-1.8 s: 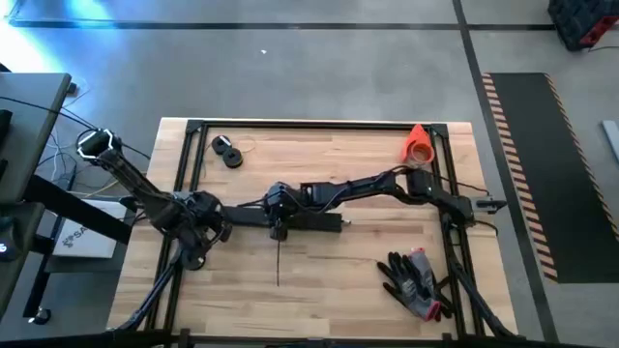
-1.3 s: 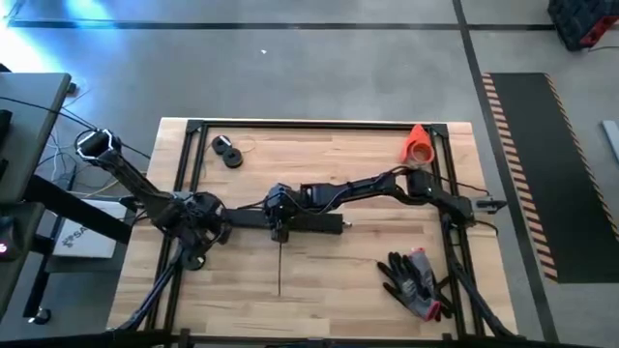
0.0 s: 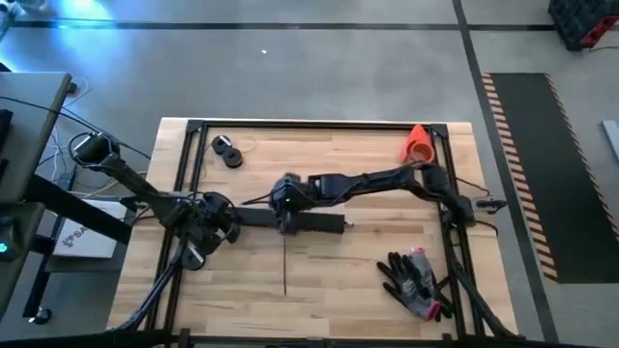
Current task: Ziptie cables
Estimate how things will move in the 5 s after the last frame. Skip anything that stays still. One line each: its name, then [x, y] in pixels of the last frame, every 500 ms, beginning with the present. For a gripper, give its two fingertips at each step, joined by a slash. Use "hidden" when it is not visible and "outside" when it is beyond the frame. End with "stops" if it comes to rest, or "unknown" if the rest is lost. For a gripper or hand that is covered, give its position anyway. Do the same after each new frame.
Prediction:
black slotted cable duct: [286, 220] [286, 220] [287, 221] [287, 221] [290, 221] [302, 218] [316, 214] [324, 211] [323, 211] [318, 205] [311, 196]
black zip tie: [284, 255] [284, 255] [284, 254] [286, 255] [289, 254] [304, 251] [320, 247] [330, 244] [330, 243] [328, 236] [325, 225]
left gripper: [235, 223]/[236, 211] [235, 223]/[236, 211] [244, 223]/[245, 213] [268, 223]/[268, 218] [284, 224]/[284, 219] [280, 222]/[280, 217] [272, 220]/[272, 215] [264, 217]/[264, 215] [270, 215]/[270, 212] [265, 210]/[265, 207] [256, 197]/[256, 194]
right gripper: [278, 213]/[279, 221] [290, 215]/[290, 221] [297, 217]/[297, 220] [297, 217]/[297, 220] [305, 218]/[305, 222] [309, 216]/[309, 219] [312, 212]/[312, 215] [313, 205]/[313, 208] [312, 203]/[312, 206] [320, 199]/[320, 203] [333, 192]/[332, 199]

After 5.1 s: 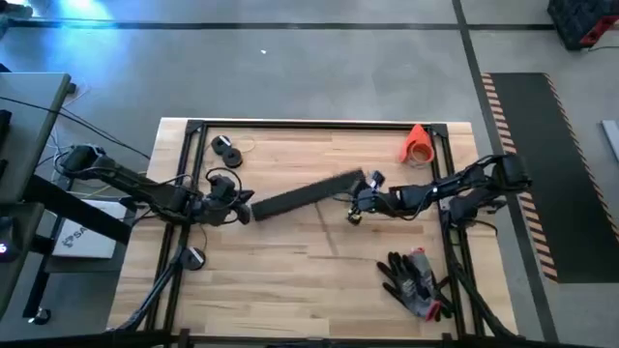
left gripper: [254, 194]/[254, 191] [261, 193]/[261, 191] [256, 189]/[256, 187] [245, 186]/[245, 184] [237, 186]/[237, 184] [240, 191]/[240, 189] [242, 195]/[242, 193] [243, 194]/[243, 192] [243, 190]/[243, 188] [242, 198]/[242, 196] [243, 212]/[243, 209]
right gripper: [336, 190]/[335, 198] [356, 196]/[354, 204] [374, 196]/[374, 198] [379, 196]/[379, 199] [381, 196]/[381, 199] [382, 198]/[382, 201] [382, 200]/[382, 203] [384, 201]/[384, 204] [387, 200]/[387, 203] stops

